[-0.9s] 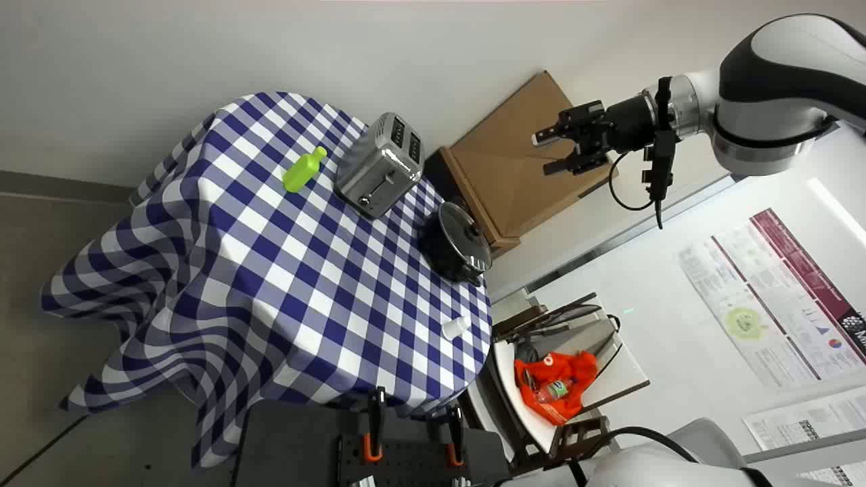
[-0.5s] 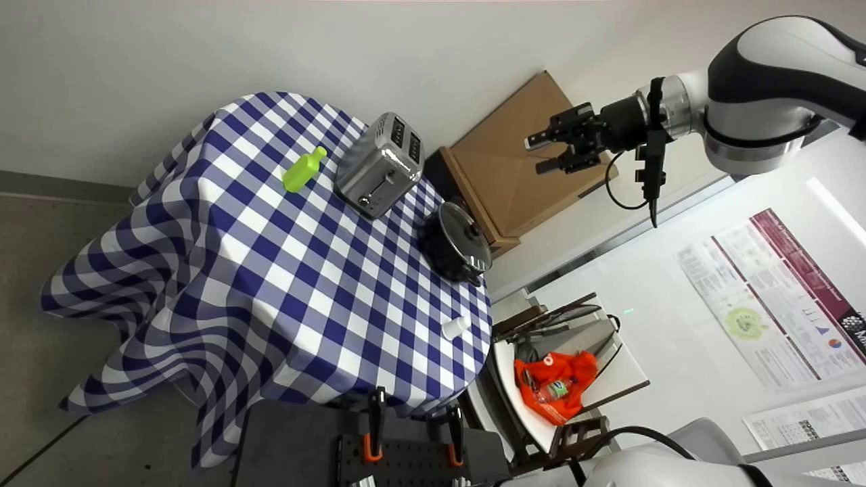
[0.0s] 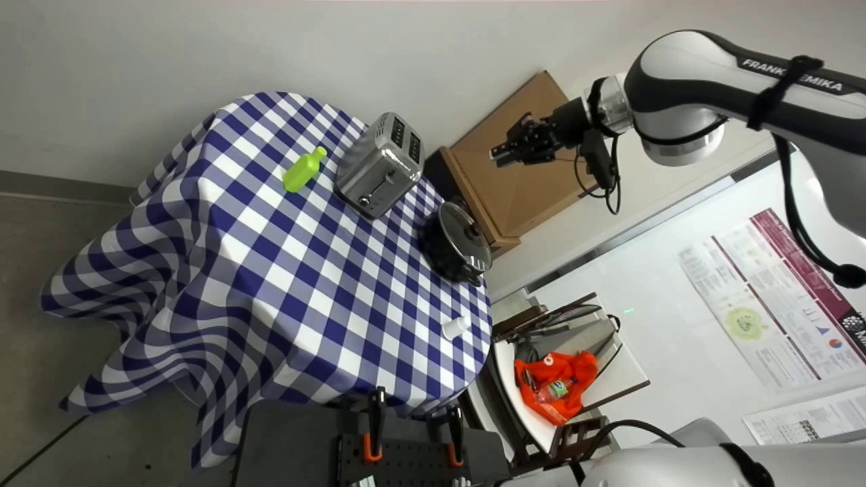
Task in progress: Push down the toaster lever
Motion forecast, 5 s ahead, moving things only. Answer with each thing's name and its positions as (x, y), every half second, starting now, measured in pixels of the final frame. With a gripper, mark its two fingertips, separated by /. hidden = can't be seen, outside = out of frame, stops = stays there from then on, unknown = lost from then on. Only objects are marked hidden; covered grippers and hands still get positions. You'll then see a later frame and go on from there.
toaster lever: (390, 177) (390, 177) (390, 177) (390, 177) (387, 180) (385, 182) (381, 186) (372, 196) stops
gripper: (499, 164)/(492, 156) (440, 158)/(440, 158) (414, 157)/(413, 157) (401, 166)/(400, 166) (395, 175)/(394, 175) (391, 183)/(391, 182) (382, 188)/(382, 188) (365, 195)/(364, 195) (350, 193)/(349, 193) (398, 170)/(387, 161) (467, 197)/(442, 176)

